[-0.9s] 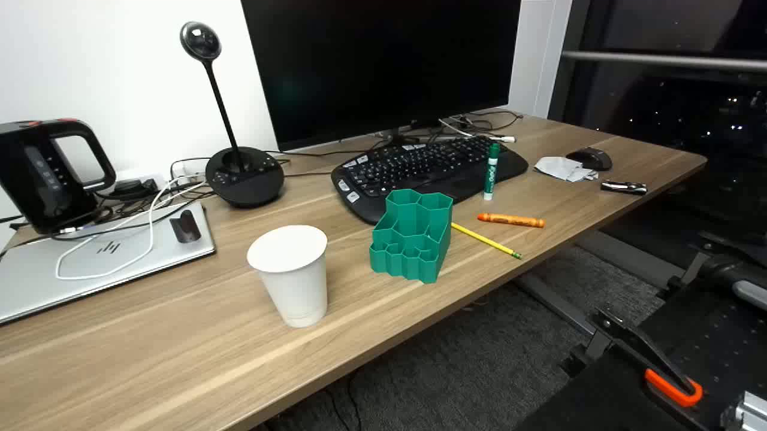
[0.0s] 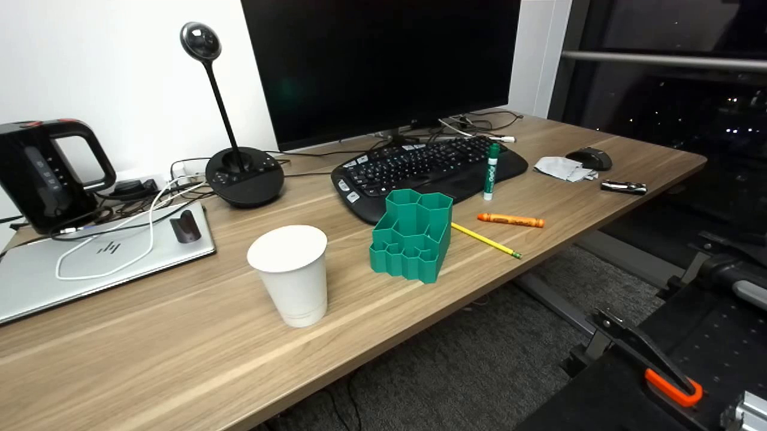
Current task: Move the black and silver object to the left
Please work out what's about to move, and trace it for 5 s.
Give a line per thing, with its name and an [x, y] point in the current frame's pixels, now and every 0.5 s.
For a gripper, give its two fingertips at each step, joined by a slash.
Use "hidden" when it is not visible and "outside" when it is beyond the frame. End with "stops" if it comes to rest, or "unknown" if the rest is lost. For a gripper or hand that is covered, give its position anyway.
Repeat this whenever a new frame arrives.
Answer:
black and silver pocket tool: [623, 187] [623, 187] [623, 187] [623, 187] [623, 187] [618, 187] [585, 173] [549, 179] [542, 208] [550, 206] [550, 205]
robot gripper: outside [637, 89]/[670, 84] [609, 150]/[636, 141] [605, 184]/[626, 174] [613, 193]/[627, 184] [608, 191]/[618, 183] [576, 176]/[585, 170] [540, 182]/[550, 176] [531, 211]/[542, 204] [539, 209]/[551, 201] [545, 195]/[568, 176]

